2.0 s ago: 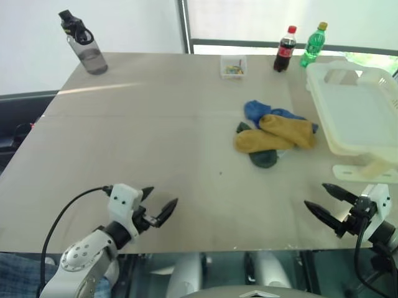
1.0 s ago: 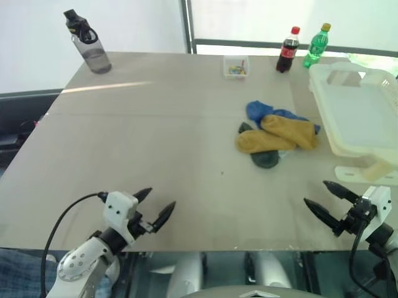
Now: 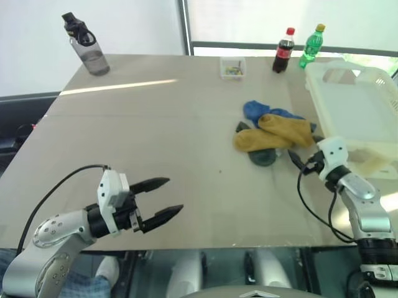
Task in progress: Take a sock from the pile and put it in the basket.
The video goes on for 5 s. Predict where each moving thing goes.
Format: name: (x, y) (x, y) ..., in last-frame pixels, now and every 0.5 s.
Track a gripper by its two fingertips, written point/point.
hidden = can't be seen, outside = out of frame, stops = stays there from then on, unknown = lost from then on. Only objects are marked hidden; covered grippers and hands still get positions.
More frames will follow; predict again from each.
mustard yellow sock: (289, 130) (286, 129) (271, 137) (253, 171) (238, 197) (241, 190) (241, 192) (239, 188) stops
left gripper: (170, 179)/(183, 205) (169, 174)/(185, 199) (172, 171)/(189, 195) (176, 170)/(192, 195) (178, 169)/(193, 195) (178, 169)/(193, 195) (180, 169)/(195, 196) (182, 168)/(196, 194) stops
right gripper: (288, 150)/(312, 136) (299, 146)/(305, 142) (275, 155)/(278, 152) (260, 196)/(262, 191) (263, 200)/(263, 196) (269, 186)/(269, 183) (268, 207)/(271, 202) (257, 206)/(269, 188) (283, 173)/(296, 156) (289, 150)/(300, 133) (283, 151)/(295, 133)

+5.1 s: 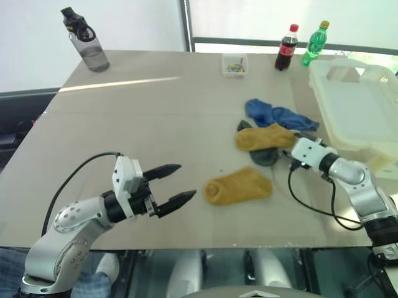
mustard yellow sock: (264, 138) (264, 138) (246, 145) (233, 169) (231, 160) (231, 160) (230, 161) (230, 162) (231, 171) (231, 179) (232, 184)
left gripper: (182, 165)/(197, 191) (182, 165)/(197, 191) (183, 165)/(198, 190) (182, 165)/(197, 191) (180, 165)/(197, 189) (183, 166)/(200, 186) (195, 168)/(210, 180) (203, 174)/(206, 177) (201, 182)/(204, 185) (199, 190)/(202, 193) (199, 194)/(201, 196)
right gripper: (282, 151)/(294, 133) (286, 147)/(289, 144) (257, 156)/(259, 153) (249, 180)/(251, 176) (248, 163)/(251, 159) (247, 164)/(250, 160) (246, 163)/(249, 160) (247, 165)/(250, 161) (252, 172)/(255, 168) (258, 180)/(260, 176) (261, 184)/(263, 179)

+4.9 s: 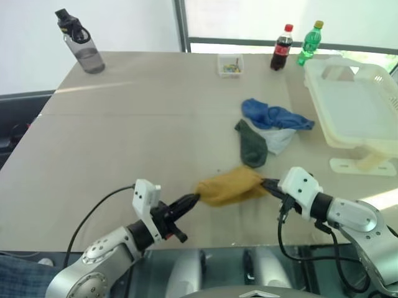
mustard yellow sock: (236, 188) (236, 188) (236, 188) (236, 188) (236, 188) (236, 188) (236, 188) (236, 188) (236, 188) (243, 186) (246, 185)
mustard yellow sock: (231, 184) (233, 184) (235, 184) (236, 184) (235, 186) (234, 186) (234, 186) (234, 186) (234, 186) (242, 183) (245, 183)
left gripper: (198, 194)/(200, 196) (201, 193)/(203, 195) (204, 192)/(206, 194) (205, 192)/(208, 194) (203, 194)/(205, 197) (201, 194)/(209, 199) (195, 192)/(211, 199) (211, 186)/(214, 186) (219, 179)/(223, 180) (231, 176)/(235, 177) (236, 173)/(239, 174)
right gripper: (261, 184)/(262, 179) (261, 186)/(264, 180) (261, 188)/(265, 180) (261, 194)/(267, 177) (257, 183)/(268, 166) (247, 186)/(257, 170) (238, 189)/(248, 173) (238, 189)/(248, 173) (238, 189)/(246, 173) (240, 191)/(244, 173) (241, 191)/(245, 173)

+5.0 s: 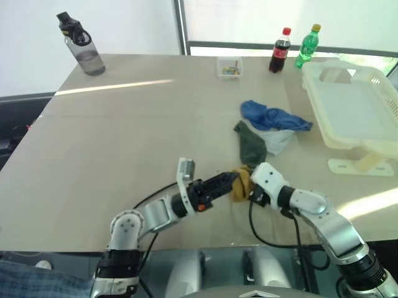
mustard yellow sock: (246, 185) (249, 183) (252, 181) (253, 181) (254, 181) (255, 181) (254, 180) stops
mustard yellow sock: (245, 183) (248, 181) (251, 178) (253, 179) (253, 178) (254, 178) (253, 178) stops
left gripper: (236, 173)/(239, 174) (241, 174)/(244, 176) (244, 175)/(247, 177) (245, 175)/(248, 176) (246, 174)/(249, 175) (247, 173)/(250, 174) (242, 178)/(250, 181) (231, 176)/(243, 196) (192, 160)/(202, 188) (159, 149)/(169, 180) (156, 144)/(167, 174)
right gripper: (241, 191)/(245, 173) (248, 185)/(254, 168) (255, 176)/(265, 161) (258, 177)/(270, 161) (254, 180)/(269, 163) (250, 182)/(268, 165) (249, 179)/(268, 168) (247, 182)/(266, 169) (246, 184)/(261, 168) (246, 185)/(260, 170) (248, 185)/(258, 173)

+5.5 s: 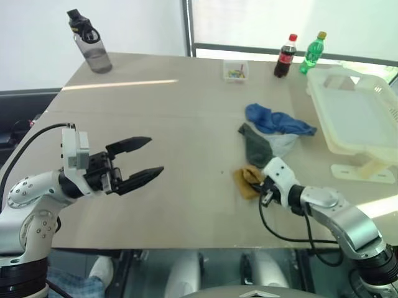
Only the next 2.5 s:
mustard yellow sock: (251, 183) (264, 178) (345, 105) (374, 109) (365, 117) (364, 117)
mustard yellow sock: (251, 181) (264, 176) (345, 103) (374, 108) (365, 116) (364, 115)
left gripper: (152, 138)/(164, 168) (154, 136)/(166, 165) (162, 144)/(170, 175) (164, 147)/(170, 180) (164, 150)/(170, 182) (162, 154)/(169, 184)
right gripper: (249, 184)/(257, 176) (262, 178)/(266, 174) (338, 104)/(342, 102) (374, 106)/(376, 102) (348, 126)/(356, 115) (311, 150)/(332, 134)

